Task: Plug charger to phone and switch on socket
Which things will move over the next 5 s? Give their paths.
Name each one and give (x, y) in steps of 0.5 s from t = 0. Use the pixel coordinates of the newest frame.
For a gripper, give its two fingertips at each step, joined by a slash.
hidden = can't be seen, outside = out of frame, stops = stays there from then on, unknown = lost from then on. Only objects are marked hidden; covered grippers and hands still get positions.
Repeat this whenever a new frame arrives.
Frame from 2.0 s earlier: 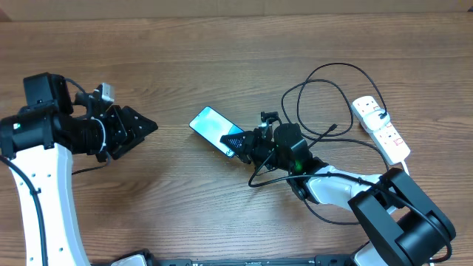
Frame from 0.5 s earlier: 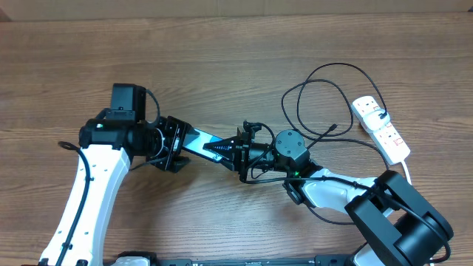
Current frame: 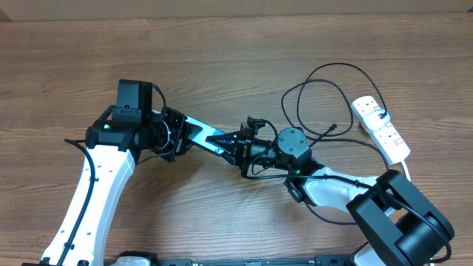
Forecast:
blue-screen smartphone: (201, 134) (199, 137) (193, 142) (191, 145) (202, 140) (231, 138) stops
robot's left gripper: (196, 138)/(199, 130) (197, 133)/(198, 132) (189, 135)/(189, 134) (180, 144)/(180, 143) (195, 136)/(196, 135) (230, 133)/(230, 133) stops
robot's right gripper: (208, 143)/(208, 143) (208, 140)/(208, 146) (205, 136)/(208, 167) (226, 141)/(241, 154) (284, 114)/(308, 130) (326, 125)/(336, 135) (323, 125)/(330, 132) (322, 129)/(328, 134) (320, 126)/(326, 130) (318, 130)/(323, 134) (311, 132)/(316, 136)

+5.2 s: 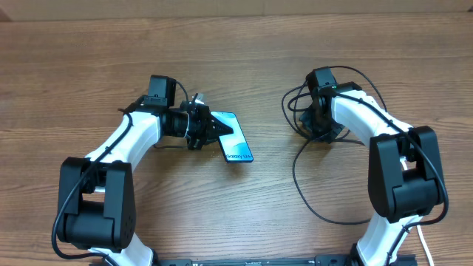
blue-screen smartphone: (232, 137) (233, 120) (226, 103) (218, 96) (219, 96) (220, 97) (220, 97) (220, 96) (219, 93) (218, 88) (217, 84)
black charger cable plug: hidden hidden hidden (235, 156) (231, 148) (226, 140) (225, 138) (225, 136) (226, 133) (226, 128) (227, 124)
robot's left gripper: (231, 132)/(232, 131) (232, 134)/(232, 134) (221, 88)/(221, 88) (227, 92)/(227, 92) (224, 91)/(224, 91) (223, 90)/(223, 90) (223, 90)/(223, 90) (222, 90)/(222, 90) (218, 88)/(218, 88) (221, 87)/(221, 87) (221, 79)/(221, 78)
robot's right gripper: (313, 131)/(318, 135) (316, 134)/(316, 134) (278, 160)/(278, 160) (231, 177)/(231, 177) (232, 160)/(232, 160) (230, 162)/(230, 162) (229, 162)/(229, 162) (230, 159)/(230, 159) (223, 148)/(223, 148) (229, 143)/(232, 143) (230, 131)/(230, 131)

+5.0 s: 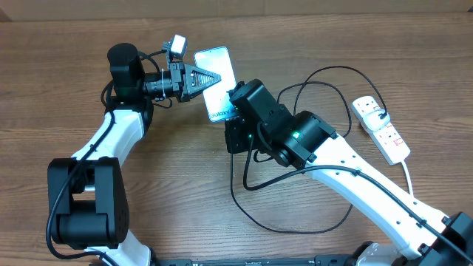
blue-screen smartphone: (217, 84) (230, 97) (243, 110) (248, 130) (225, 140) (216, 147) (213, 151) (209, 152) stops
black charger cable plug: (227, 124) (230, 138) (234, 151) (241, 168) (219, 175) (211, 181) (209, 185) (207, 185) stops
robot's left gripper: (221, 79)/(221, 78) (226, 80)/(226, 79) (243, 102)/(243, 102) (254, 120)/(255, 120) (229, 139)/(229, 139) (217, 146)/(218, 146) (214, 148)/(218, 147) (208, 150)/(216, 147) (204, 153)/(214, 149) (202, 153)/(212, 150) (198, 154)/(209, 149)
robot's right gripper: (230, 131)/(230, 131) (228, 133)/(228, 133) (227, 138)/(249, 128) (256, 150)/(295, 132) (259, 151)/(298, 133) (261, 154)/(300, 136) (259, 153)/(298, 136) (255, 151)/(294, 135) stops

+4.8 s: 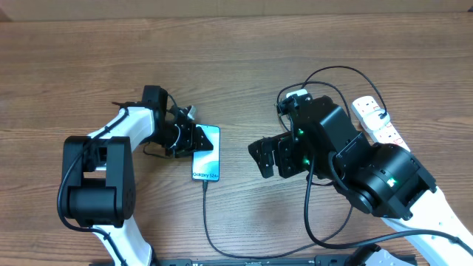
robot's left gripper: (199, 154)/(210, 150) (191, 151)/(203, 148) (170, 146)/(200, 140) (120, 131)/(165, 129) (96, 171)/(146, 165) (98, 181)/(147, 175) (92, 192)/(143, 187) (78, 229)/(131, 223) (77, 234)/(131, 228) stops
robot's right gripper: (255, 151)/(294, 136) (255, 151)/(294, 135) (242, 128)/(272, 119) (311, 155)/(311, 155) (398, 134)/(398, 134) (394, 132)/(394, 132) (393, 127)/(393, 127) (392, 129)/(392, 129) (391, 126)/(391, 126) stops

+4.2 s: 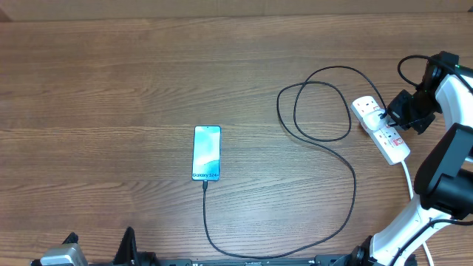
robot's right gripper: (390, 124)/(390, 124) (388, 127)/(388, 127) (388, 126)/(388, 126) (421, 113)/(421, 113) (439, 77)/(439, 77) outside outside (463, 160)/(466, 159) outside outside outside

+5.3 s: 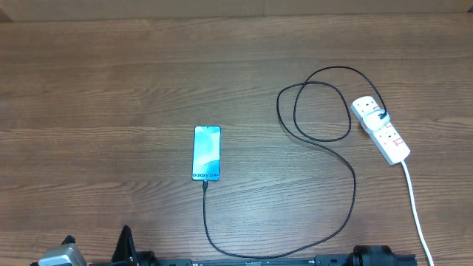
robot's left gripper: (74, 237)/(127, 226) (74, 237)/(127, 226) (74, 237)/(127, 226) (74, 237)/(127, 226) (74, 237)/(127, 226) (74, 237)/(127, 226) (74, 237)/(127, 226) (100, 195)/(147, 191) (138, 151)/(176, 157) (141, 153)/(179, 161) (141, 153)/(179, 161)
robot's right gripper: outside (391, 142)/(441, 141) (365, 140)/(403, 148) (367, 143)/(403, 155) (368, 143)/(403, 155) (381, 143)/(416, 160) (392, 145)/(426, 164) stops

